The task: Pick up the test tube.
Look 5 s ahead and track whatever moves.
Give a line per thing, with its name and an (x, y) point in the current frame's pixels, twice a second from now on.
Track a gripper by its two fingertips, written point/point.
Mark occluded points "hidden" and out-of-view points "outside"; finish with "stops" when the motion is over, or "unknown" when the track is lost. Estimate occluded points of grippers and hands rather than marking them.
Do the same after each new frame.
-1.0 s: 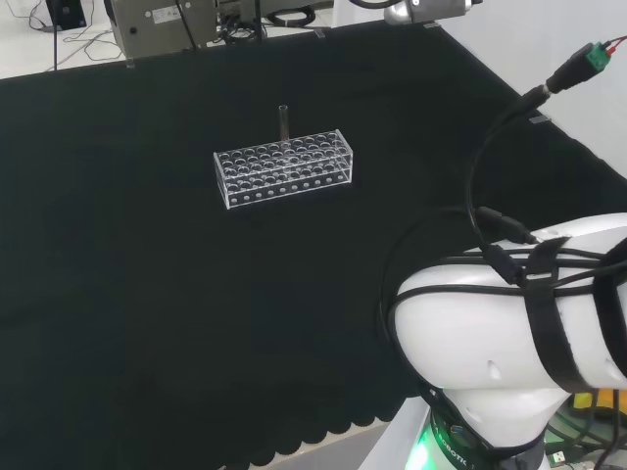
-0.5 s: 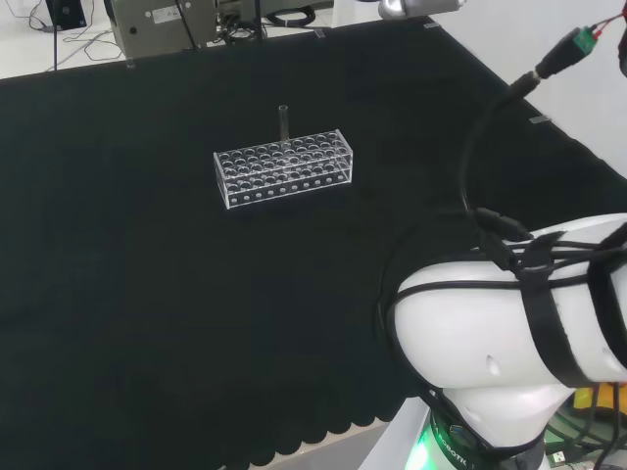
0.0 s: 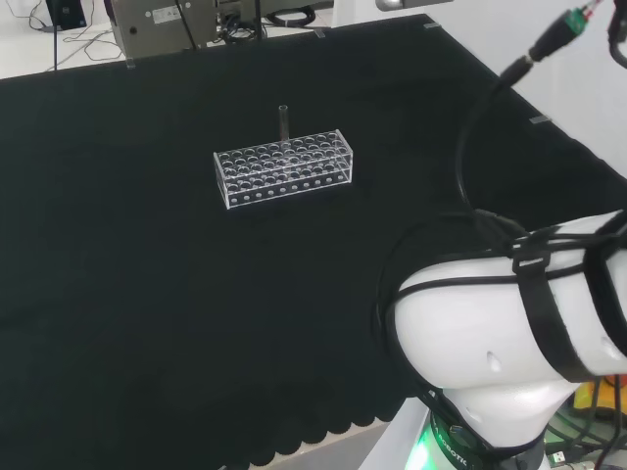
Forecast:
robot gripper: outside (293, 6)/(330, 2) (284, 17)/(322, 11) (275, 27)/(313, 21) (281, 55)/(314, 46) (278, 75)/(309, 65) (277, 103)/(302, 89) (278, 115)/(300, 100) (280, 126)/(299, 110) (276, 134)/(294, 118) (276, 135)/(287, 122)

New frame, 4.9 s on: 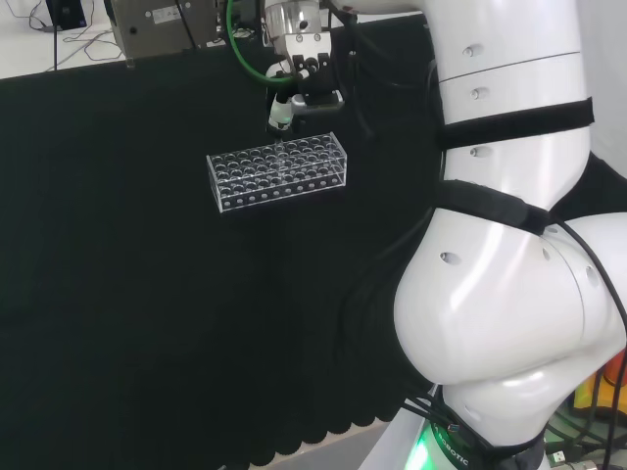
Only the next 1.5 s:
clear test tube: (280, 142) (279, 144) (277, 139) (276, 126)
robot gripper: (276, 135)/(288, 121) (275, 133)/(282, 125) (272, 123)/(278, 116) (273, 108)/(279, 101)

